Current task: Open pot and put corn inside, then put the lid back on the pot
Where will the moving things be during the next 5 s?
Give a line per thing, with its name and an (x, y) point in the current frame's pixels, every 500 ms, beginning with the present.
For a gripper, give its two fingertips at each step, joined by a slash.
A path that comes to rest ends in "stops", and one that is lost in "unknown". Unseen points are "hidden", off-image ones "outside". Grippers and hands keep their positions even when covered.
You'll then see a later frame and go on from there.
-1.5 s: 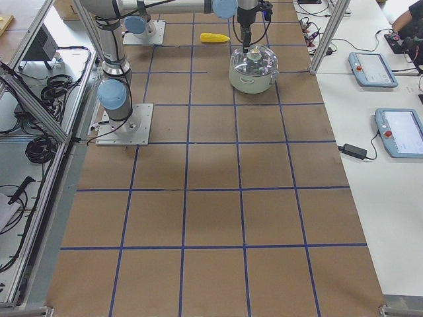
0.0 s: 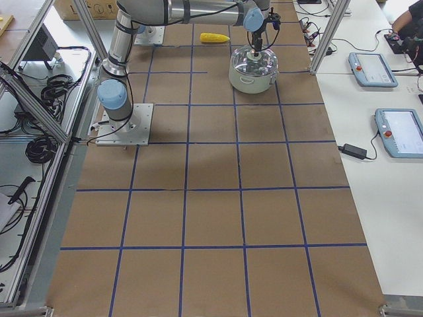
glass pot lid: (254, 59) (254, 59) (254, 59) (253, 55) (252, 51) (250, 48) (247, 50) (245, 54) (243, 58) stops
yellow corn cob: (214, 38) (214, 38) (214, 38) (214, 38) (214, 38) (214, 38) (214, 38) (214, 38) (214, 38) (222, 31) (230, 24)
robot's left gripper: outside outside outside outside outside outside/(215, 6) (214, 19)/(213, 27) (212, 30)/(210, 38) (212, 33)/(211, 41) (214, 35)/(214, 38) (226, 25)/(226, 28)
robot's right gripper: (254, 45)/(256, 56) (254, 47)/(256, 57) (255, 50)/(256, 56) (256, 48)/(257, 54) (255, 39)/(256, 45) (253, 36)/(254, 43) (247, 43)/(248, 50) (245, 47)/(245, 54) stops

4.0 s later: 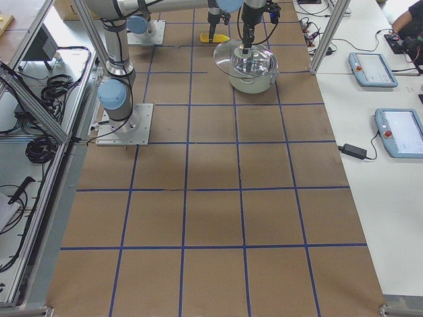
glass pot lid: (243, 58) (242, 58) (242, 58) (242, 58) (241, 58) (241, 58) (241, 58) (241, 58) (243, 54) (244, 49) (246, 45)
yellow corn cob: (214, 38) (222, 31) (230, 24) (241, 25) (251, 29) (258, 45) (256, 54) (253, 63) (252, 65) stops
robot's left gripper: (212, 33)/(211, 41) (214, 35)/(214, 38) (226, 25)/(226, 28) (240, 23)/(240, 25) (253, 36)/(254, 38) (255, 48)/(255, 50) (254, 54)/(255, 56) (253, 55)/(254, 61) (254, 46)/(256, 55) (250, 19)/(252, 27) outside
robot's right gripper: (244, 46)/(245, 54) (244, 46)/(245, 53) (244, 46)/(245, 53) (244, 47)/(244, 54) (244, 47)/(244, 54) (244, 47)/(244, 54) (244, 47)/(244, 54) (244, 46)/(244, 54) (244, 46)/(244, 53) (243, 40)/(244, 47) (246, 33)/(247, 40)

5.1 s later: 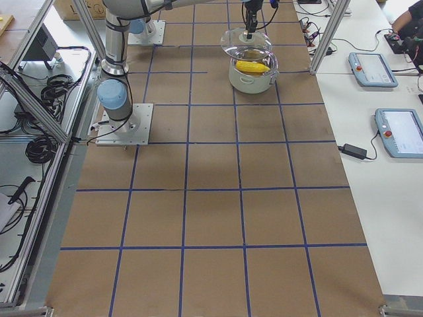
glass pot lid: (246, 44) (249, 48) (251, 53) (253, 56) stops
robot's right gripper: (248, 33)/(249, 39) (254, 39)/(256, 45) (254, 45)/(256, 51) (254, 47)/(256, 53) (255, 48)/(257, 53) (255, 48)/(257, 54) (256, 48)/(258, 54) (257, 47)/(260, 54) (258, 45)/(261, 54) (260, 34)/(263, 45) (255, 36)/(258, 48)

